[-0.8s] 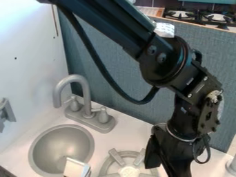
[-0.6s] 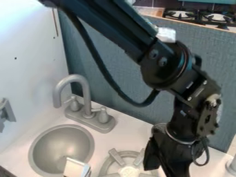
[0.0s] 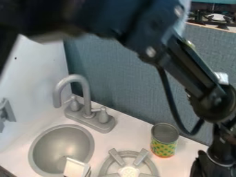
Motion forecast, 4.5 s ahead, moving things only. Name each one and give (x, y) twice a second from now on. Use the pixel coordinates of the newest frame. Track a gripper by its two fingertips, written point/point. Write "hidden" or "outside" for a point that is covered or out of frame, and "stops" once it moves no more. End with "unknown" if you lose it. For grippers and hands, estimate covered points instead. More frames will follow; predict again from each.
small white and red toy food: hidden hidden hidden hidden (178, 176) (129, 170) (118, 172) (116, 173) (119, 174) (126, 174)
black robot gripper: outside outside outside outside (171, 175)/(188, 176) (120, 169)/(134, 176) (109, 171)/(123, 176) (107, 173)/(122, 176) (110, 173)/(126, 176) (112, 164)/(134, 176)

